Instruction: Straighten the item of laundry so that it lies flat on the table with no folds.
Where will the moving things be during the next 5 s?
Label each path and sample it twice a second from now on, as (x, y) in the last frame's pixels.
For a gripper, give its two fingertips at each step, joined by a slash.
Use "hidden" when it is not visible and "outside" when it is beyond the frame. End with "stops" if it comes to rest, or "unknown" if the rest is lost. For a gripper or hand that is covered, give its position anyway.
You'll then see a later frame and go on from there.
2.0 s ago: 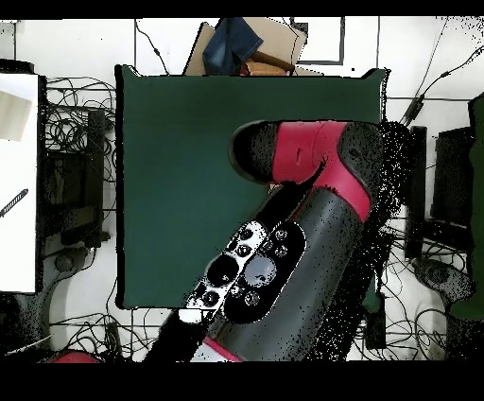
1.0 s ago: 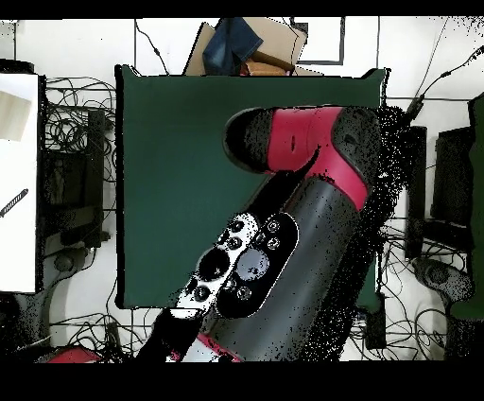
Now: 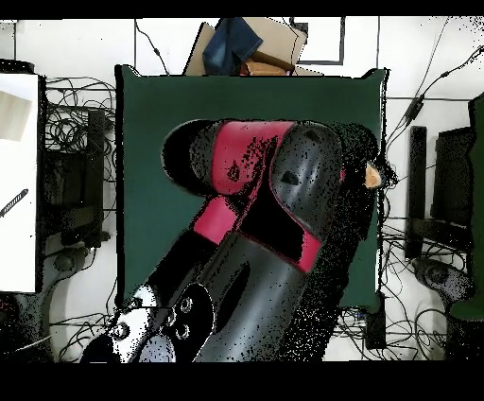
tan towel: (334, 179) (340, 175) (339, 174) (333, 171) (325, 165) (318, 158) (311, 154) (304, 148) (299, 145) (296, 144) (291, 142)
gripper: (356, 177)/(356, 177) (363, 168)/(363, 168) (357, 169)/(357, 169) (353, 168)/(353, 168) (345, 158)/(345, 158) (339, 148)/(339, 148) (335, 142)/(335, 142) (326, 134)/(326, 134) (321, 130)/(321, 130) (318, 130)/(318, 130) (312, 124)/(312, 124)

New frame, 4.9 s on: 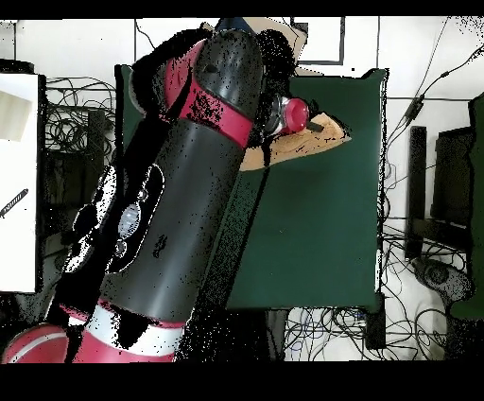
tan towel: (293, 143) (286, 138) (280, 133) (278, 130) (272, 127) (266, 126) (257, 127) (253, 127) (253, 131) (254, 136) (255, 141)
gripper: (315, 127)/(315, 127) (308, 120)/(308, 120) (303, 116)/(303, 116) (300, 113)/(300, 113) (293, 109)/(293, 109) (284, 106)/(284, 106) (268, 109)/(268, 109) (263, 110)/(263, 110) (260, 113)/(260, 113) (259, 115)/(259, 115) (267, 121)/(267, 121)

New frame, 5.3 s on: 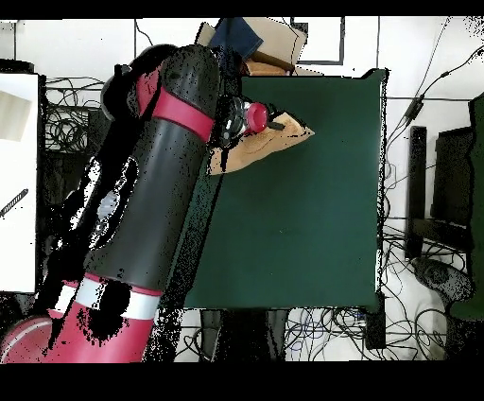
tan towel: (256, 144) (257, 149) (259, 151) (261, 151) (262, 154) (262, 158) (262, 159) (263, 161) (264, 163) (265, 167) (266, 171)
gripper: (277, 126)/(277, 126) (279, 137)/(279, 137) (283, 140)/(283, 140) (287, 141)/(287, 141) (287, 146)/(287, 146) (279, 150)/(279, 150) (278, 151)/(278, 151) (279, 150)/(279, 150) (281, 154)/(281, 154) (286, 167)/(286, 167) (289, 176)/(289, 176)

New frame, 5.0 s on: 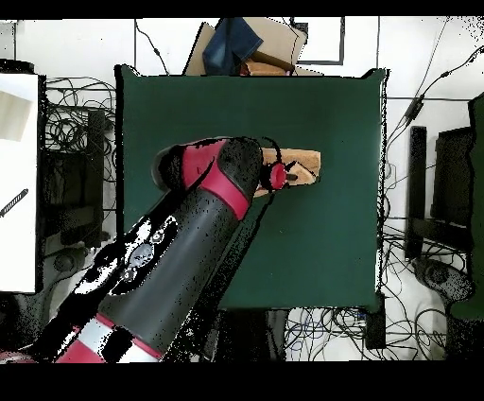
tan towel: (266, 171) (266, 173) (267, 174) (267, 175) (267, 177) (268, 179) (269, 181) (269, 183) (270, 184) stops
gripper: (289, 176)/(289, 176) (291, 180)/(291, 180) (292, 183)/(292, 183) (292, 187)/(292, 187) (295, 191)/(295, 191) (296, 198)/(296, 198) (301, 207)/(301, 207) (304, 215)/(304, 215) (302, 220)/(302, 220) (303, 225)/(303, 225) (300, 229)/(300, 229)

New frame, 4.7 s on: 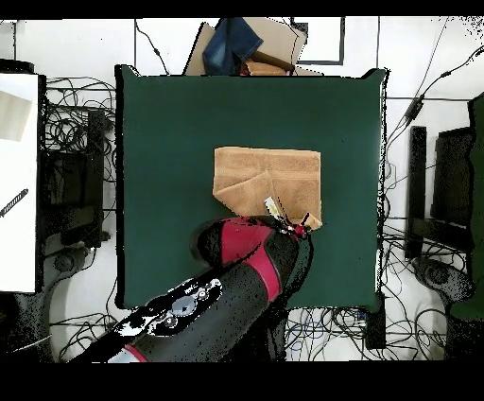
tan towel: (270, 186) (270, 188) (271, 191) (272, 194) (272, 196) (272, 197) stops
gripper: (303, 226)/(303, 226) (298, 230)/(298, 230) (300, 240)/(300, 240) (302, 248)/(302, 248) (303, 248)/(303, 248) (301, 252)/(301, 252) (295, 259)/(295, 259) (295, 261)/(295, 261) stops

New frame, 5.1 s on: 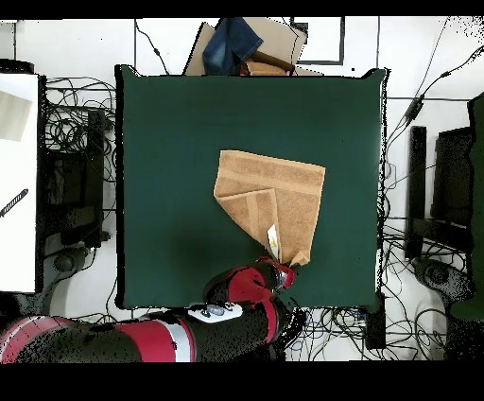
gripper: (292, 262)/(292, 262) (287, 260)/(299, 265) (286, 265)/(297, 270) (282, 263)/(294, 268) (275, 263)/(287, 268) (275, 263)/(287, 269) (275, 251)/(287, 256) (268, 243)/(280, 248) (266, 238)/(278, 243) (267, 234)/(279, 239) (264, 227)/(276, 232)

